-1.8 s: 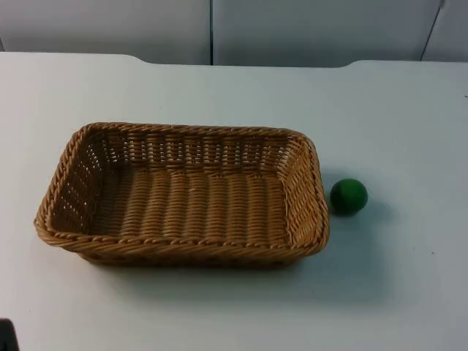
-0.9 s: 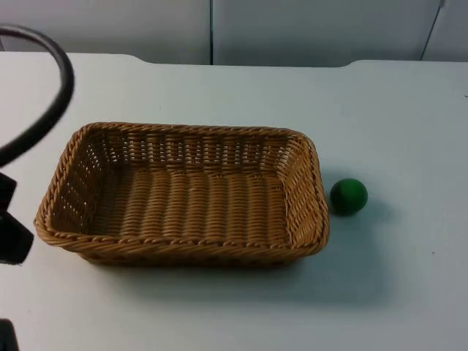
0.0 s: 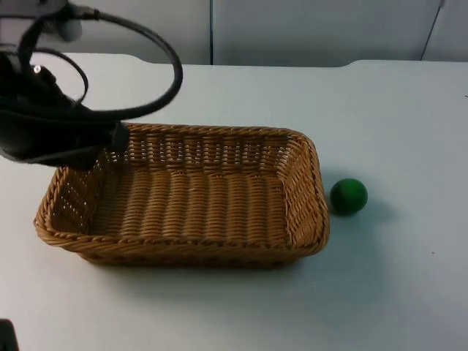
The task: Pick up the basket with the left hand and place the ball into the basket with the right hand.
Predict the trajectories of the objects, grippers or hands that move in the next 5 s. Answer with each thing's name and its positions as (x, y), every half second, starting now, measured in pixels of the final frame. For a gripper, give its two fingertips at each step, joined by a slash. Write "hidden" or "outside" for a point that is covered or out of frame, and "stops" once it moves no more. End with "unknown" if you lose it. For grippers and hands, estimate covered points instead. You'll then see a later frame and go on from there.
brown wicker basket: (183, 194) (183, 194) (183, 194) (183, 194) (175, 193) (161, 192) (150, 185) (149, 171) (157, 149) (162, 136) (161, 136)
robot's left gripper: (99, 157)/(99, 157) (83, 159)/(83, 159) (50, 155)/(60, 158) (52, 161)/(92, 168) (64, 187)/(101, 195) (46, 189)/(60, 191) (45, 185)/(60, 186) (31, 143)/(42, 143) (39, 135)/(48, 133) (52, 122)/(61, 119) (52, 122)/(61, 119)

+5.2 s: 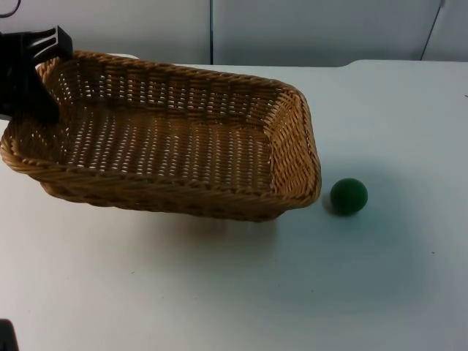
green ball: (349, 196) (349, 196) (349, 196) (349, 196) (349, 196) (349, 196) (349, 196) (349, 196) (349, 196) (358, 154) (369, 102)
robot's right gripper: outside outside outside outside outside (394, 138)/(448, 136) (345, 177)/(393, 180) (336, 188)/(382, 191) (334, 199)/(377, 201) (338, 205)/(368, 204) (345, 132)/(375, 125)

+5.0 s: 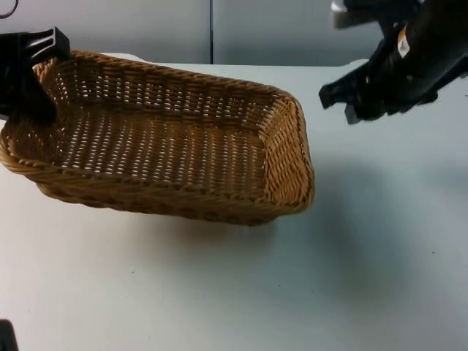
brown wicker basket: (156, 138) (157, 136) (156, 137) (156, 137) (156, 136) (153, 131) (151, 130) (151, 130) (152, 128) (158, 128) (163, 164)
green ball: (369, 102) (329, 26) (229, 58) (198, 115) (182, 111) (185, 127) (230, 171) (246, 179) (254, 180) (259, 176) (258, 208)
robot's left gripper: (48, 120)/(57, 117) (48, 120)/(57, 117) (48, 120)/(57, 117) (48, 120)/(57, 117) (48, 120)/(57, 117) (46, 115)/(54, 112) (45, 113)/(53, 110) (45, 113)/(53, 110) (44, 112)/(53, 110) (50, 108)/(58, 105) (64, 151)/(72, 149)
robot's right gripper: (345, 132)/(375, 125) (306, 38)/(339, 36) (201, 82)/(234, 79) (175, 133)/(207, 128) (160, 124)/(193, 120) (152, 131)/(185, 126) (147, 134)/(191, 127) (197, 55)/(197, 55) outside outside outside

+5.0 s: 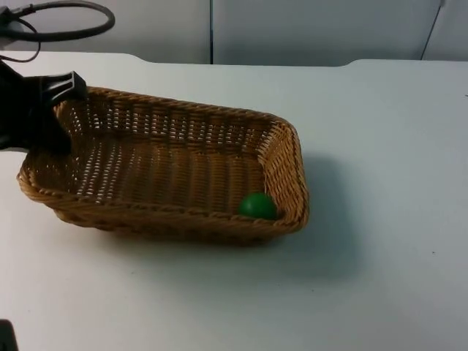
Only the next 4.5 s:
robot's left gripper: (64, 152)/(72, 150) (48, 146)/(85, 136) (36, 148)/(80, 142) outside outside outside outside outside outside outside

